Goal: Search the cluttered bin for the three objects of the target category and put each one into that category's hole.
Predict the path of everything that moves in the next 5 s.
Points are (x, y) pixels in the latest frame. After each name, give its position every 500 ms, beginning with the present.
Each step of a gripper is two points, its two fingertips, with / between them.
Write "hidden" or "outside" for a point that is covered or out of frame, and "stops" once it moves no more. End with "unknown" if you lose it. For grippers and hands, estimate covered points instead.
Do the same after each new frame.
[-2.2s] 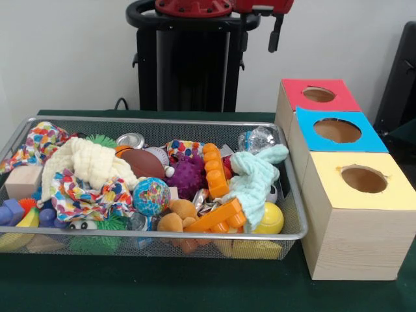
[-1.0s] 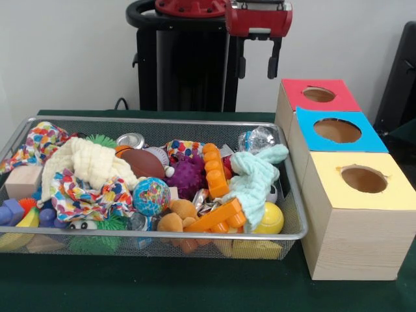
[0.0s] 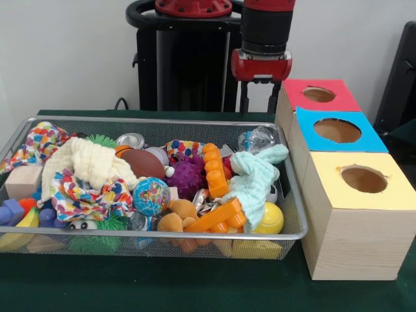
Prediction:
gripper: (265, 111)/(245, 111) (263, 126)/(243, 126) (257, 129)/(237, 129) (246, 131)/(227, 131) (236, 133)/(217, 134) (237, 140)/(217, 140) (242, 141)/(223, 142) (248, 140)/(229, 141) (247, 137)/(228, 138) (247, 130)/(229, 130) (245, 133)/(227, 135)

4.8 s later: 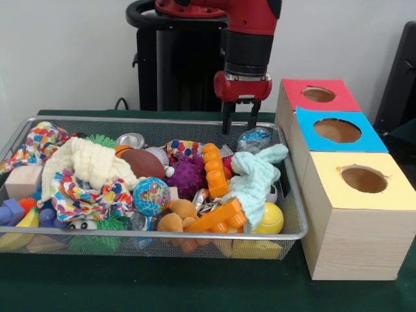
crushed clear plastic bottle: (255, 142) (255, 146) (258, 148) (259, 151) (261, 152) (261, 152) (259, 153) (256, 157) (256, 168) stops
gripper: (246, 131)/(228, 132) (245, 137)/(228, 139) (253, 139)/(237, 143) (255, 142)/(241, 146) (261, 143)/(250, 147) (261, 142)/(251, 146) (256, 143)/(246, 148) (252, 149)/(241, 153) (258, 161)/(246, 167) (256, 164)/(241, 171) (255, 163)/(241, 170)

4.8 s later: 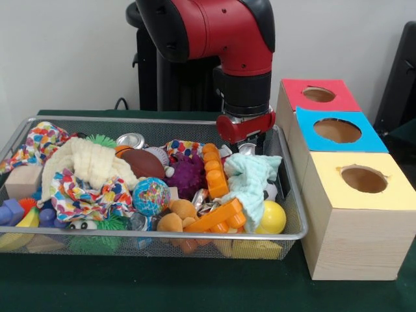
crushed clear plastic bottle: (255, 170) (255, 170) (255, 170) (255, 170) (255, 170) (255, 170) (255, 170) (255, 170) (256, 170) (258, 161) (263, 147)
gripper: (255, 163)/(240, 170) (255, 163)/(241, 169) (255, 163)/(241, 170) (255, 164)/(240, 170) (255, 163)/(240, 170) (256, 163)/(240, 170) (256, 163)/(240, 170) (255, 163)/(240, 170) (255, 163)/(240, 170) (257, 155)/(242, 161) (260, 139)/(245, 145)

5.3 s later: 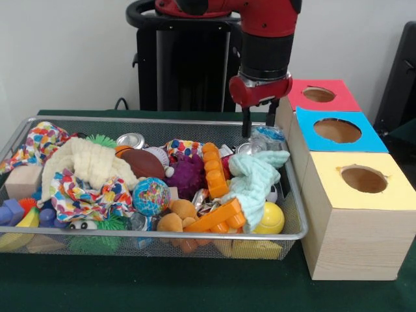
crushed clear plastic bottle: (266, 140) (254, 144) stops
gripper: (262, 132)/(247, 138) (263, 124)/(263, 124) (263, 99)/(263, 99) (262, 98)/(262, 98) (263, 119)/(263, 119) (260, 126)/(256, 127) (260, 125)/(244, 130) (256, 126)/(239, 131) (256, 135)/(240, 141) (248, 145)/(232, 151) (249, 146)/(232, 152)

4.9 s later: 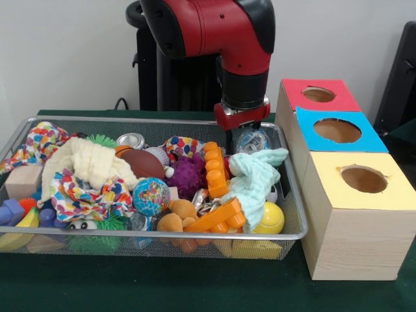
crushed clear plastic bottle: (253, 144) (254, 144) (257, 144) (260, 144) (261, 144) (262, 142) (263, 142) (262, 145) (259, 147) (259, 149) (261, 150)
gripper: (249, 146)/(232, 152) (249, 145)/(233, 151) (256, 145)/(241, 150) (256, 145)/(242, 150) (253, 146)/(242, 150) (253, 150)/(253, 150) (252, 149)/(252, 149) (259, 150)/(245, 155) (256, 150)/(242, 155) (251, 148)/(238, 152) (254, 153)/(240, 156)

